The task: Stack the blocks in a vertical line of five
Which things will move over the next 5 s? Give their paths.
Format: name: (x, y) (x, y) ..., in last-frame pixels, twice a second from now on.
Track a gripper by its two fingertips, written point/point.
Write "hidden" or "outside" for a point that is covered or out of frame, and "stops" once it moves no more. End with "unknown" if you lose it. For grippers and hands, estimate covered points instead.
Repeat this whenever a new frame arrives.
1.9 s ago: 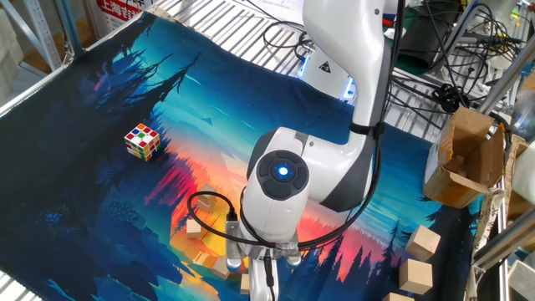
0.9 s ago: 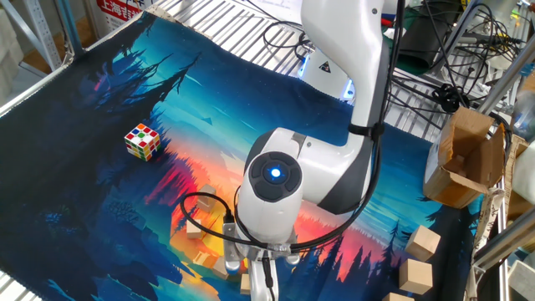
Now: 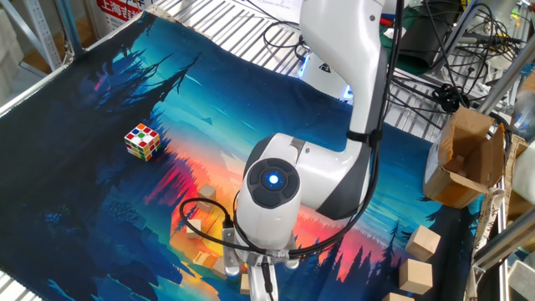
small wooden block: (249, 284) (249, 284) (249, 284) (249, 284) (248, 283) (248, 283) (248, 277) (245, 267) (233, 250) (217, 235) (199, 226)
gripper: (250, 260)/(255, 299) (250, 262)/outside (251, 262)/outside (251, 262)/outside (251, 262)/outside (251, 262)/outside (252, 271)/(254, 282) (251, 261)/(255, 272) (239, 243)/(245, 253) (214, 223)/(222, 232) (201, 217)/(210, 224)

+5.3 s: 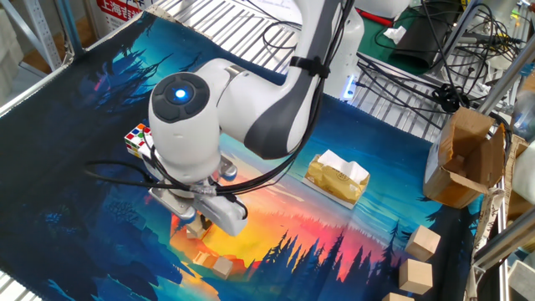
small wooden block: (196, 227) (196, 227) (197, 223) (198, 221) (199, 202) (200, 183) (201, 185) (203, 185) (206, 185) stops
gripper: (196, 217)/(205, 224) (196, 217)/(204, 224) (195, 217)/(204, 224) (198, 212)/(207, 220) (198, 184)/(206, 190) (200, 176)/(208, 182) (201, 179)/(210, 185) (204, 178)/(212, 184) (208, 180)/(216, 185) stops

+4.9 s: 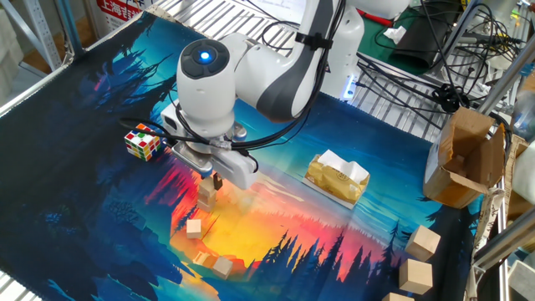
gripper: (208, 180)/(217, 186) (209, 179)/(217, 185) (209, 180)/(216, 186) (206, 180)/(214, 186) (206, 180)/(214, 186) (207, 180)/(214, 186) (207, 180)/(214, 186) (197, 171)/(224, 194) (197, 175)/(223, 202) (199, 185)/(225, 214) (202, 201)/(226, 231)

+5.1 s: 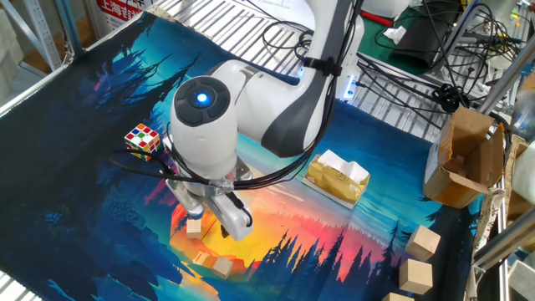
gripper: (202, 202)/(226, 232) (202, 200)/(226, 231) (204, 202)/(228, 231) (204, 203)/(230, 230) (214, 217)/(240, 245) (216, 237)/(244, 264) (215, 243)/(245, 270) (215, 244)/(245, 270) (215, 244)/(245, 270) (215, 244)/(245, 270) (229, 263)/(229, 263)

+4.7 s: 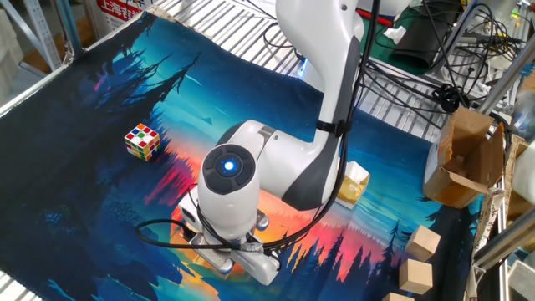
gripper: (215, 244)/(245, 270) (226, 262)/(226, 262) (222, 262)/(222, 262) (222, 262)/(222, 262) (222, 262)/(222, 262) (222, 262)/(222, 262) (211, 256)/(243, 279) stops

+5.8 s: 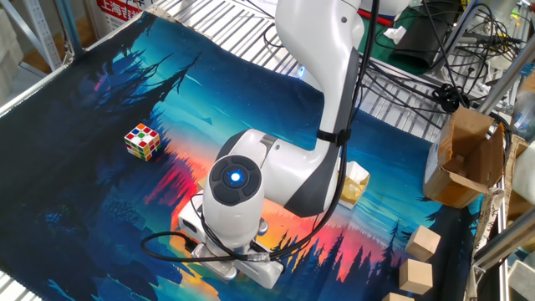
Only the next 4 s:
small wooden block: hidden hidden (221, 239) (217, 224) (213, 215) (211, 211) stops
gripper: (218, 262)/(238, 276) (222, 257)/(232, 263) (219, 234)/(229, 241) (217, 221)/(226, 228) (210, 206)/(219, 213) stops

